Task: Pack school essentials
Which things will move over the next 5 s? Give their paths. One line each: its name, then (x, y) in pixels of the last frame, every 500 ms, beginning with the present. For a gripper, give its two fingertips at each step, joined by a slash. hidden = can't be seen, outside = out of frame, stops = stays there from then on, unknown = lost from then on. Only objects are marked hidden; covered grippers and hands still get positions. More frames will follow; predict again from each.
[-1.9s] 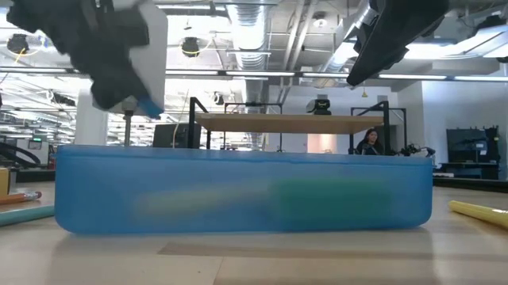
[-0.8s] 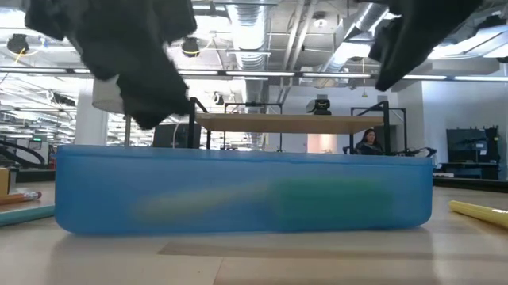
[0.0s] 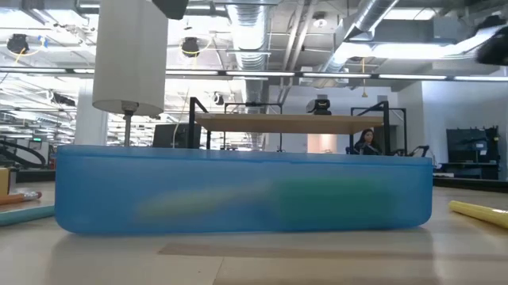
yellow marker pen: (486, 214) (486, 214) (486, 214) (486, 214) (481, 214) (473, 215) (468, 216) stops
robot's right gripper: outside outside outside outside outside outside outside outside outside outside (490, 159)/(489, 160)

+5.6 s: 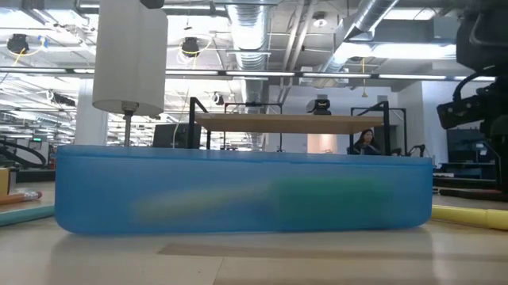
translucent blue pencil case: (243, 191) (243, 191) (243, 191) (243, 191) (243, 191) (243, 191) (243, 191) (243, 191) (243, 191) (246, 191) (259, 192)
red and black scissors: (471, 194) (469, 193) (466, 187) (437, 146) (394, 91) (307, 79) (285, 135) (282, 180) (282, 182) (287, 183) (310, 186)
pale yellow highlighter: (205, 201) (205, 201) (205, 201) (205, 201) (205, 201) (205, 201) (196, 197) (189, 195) (189, 195) (198, 197) (232, 208)
robot's right gripper: outside outside (506, 190)/(506, 190) (489, 170)/(489, 171) (441, 84)/(440, 85) (367, 76)/(365, 76) (338, 151)/(327, 149) (355, 138)/(319, 133) (208, 70)/(203, 77) (212, 158)/(211, 158) (278, 142)/(277, 143)

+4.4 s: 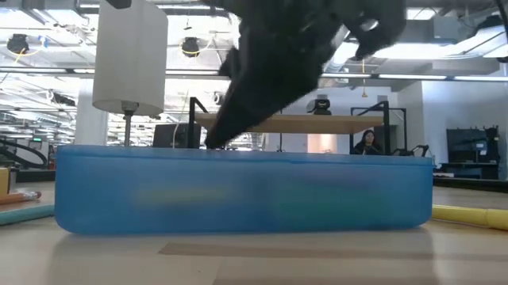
translucent blue pencil case: (243, 191) (260, 192) stops
red and black scissors: (282, 182) (310, 186) (310, 187) (311, 189) stops
pale yellow highlighter: (189, 195) (233, 208) (226, 208) (220, 208) (217, 208) (213, 207) stops
green eraser block: (332, 201) (341, 205) (339, 206) (338, 206) (344, 206) stops
robot's right gripper: (204, 142)/(204, 142) (266, 168)/(265, 168) (334, 133)/(333, 133) (353, 188)/(353, 188) (340, 158)/(339, 158) (368, 86)/(368, 86) outside/(506, 118) outside outside outside outside

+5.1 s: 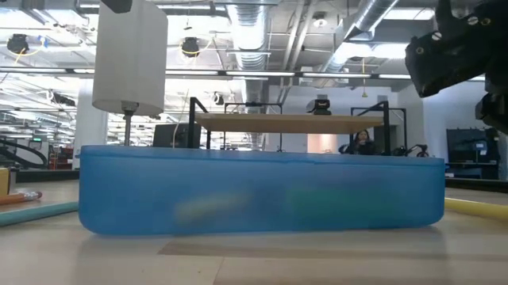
yellow marker pen: (475, 208) (478, 204) (485, 204) (487, 203) (479, 203) (473, 203) (384, 122) (322, 104) (280, 129) (258, 166) (254, 184)
robot's left gripper: outside outside outside outside outside outside outside outside outside outside (90, 13)/outside
robot's right gripper: outside outside outside outside outside outside (466, 135)/(465, 136) (323, 101)/(322, 102) (323, 151)/(320, 151) (335, 143)/(315, 142) (334, 68)/(319, 78)

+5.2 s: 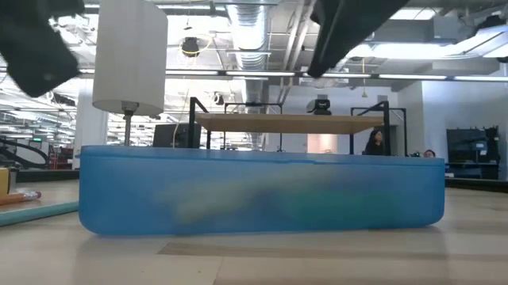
translucent blue pencil case: (261, 192) (261, 192) (261, 192) (261, 192) (265, 192) (284, 195) (303, 197) stops
yellow marker pen: (254, 184) (254, 184) (254, 184) (254, 184) (257, 185) (274, 187) (290, 190) stops
teal pencil: (33, 213) (33, 213) (33, 213) (33, 213) (36, 211) (48, 204) (61, 196) (107, 152) (162, 99) (233, 104) (282, 131)
pale yellow highlighter: (213, 207) (213, 207) (213, 207) (213, 207) (217, 208) (241, 213) (264, 218) stops
green eraser block: (344, 206) (344, 206) (344, 206) (344, 206) (347, 206) (364, 206) (382, 207) stops
robot's left gripper: (78, 77)/(74, 68) (45, 88)/(39, 79) (26, 130)/(5, 117) (22, 202)/(11, 200) outside outside (0, 205)/(0, 205) outside (51, 70)/(51, 70) (250, 102)/(250, 102) (251, 153)/(253, 150)
robot's right gripper: (327, 65)/(314, 75) (317, 65)/(307, 75) (317, 65)/(307, 75) (315, 65)/(306, 74) (313, 63)/(304, 73) (312, 62)/(303, 73) (311, 62)/(302, 72) (309, 64)/(301, 74) (318, 63)/(309, 71) outside/(356, 7) outside/(359, 6)

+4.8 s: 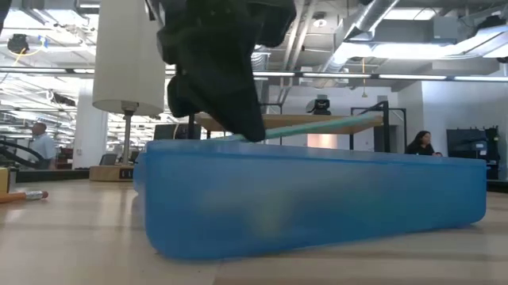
orange pencil with eraser: (20, 196) (20, 196) (20, 196) (20, 196) (20, 196) (20, 196) (21, 197) (22, 197) (27, 199) (33, 201) (34, 192)
robot's left gripper: (256, 140)/(256, 140) (241, 155)/(246, 145) (61, 73)/(44, 57) outside outside outside outside outside outside outside outside
robot's right gripper: outside/(362, 1) outside/(358, 8) outside/(357, 6) outside outside outside outside/(335, 8) (335, 6)/(331, 16) (337, 5)/(332, 16) (337, 5)/(332, 15) (341, 6)/(335, 17)

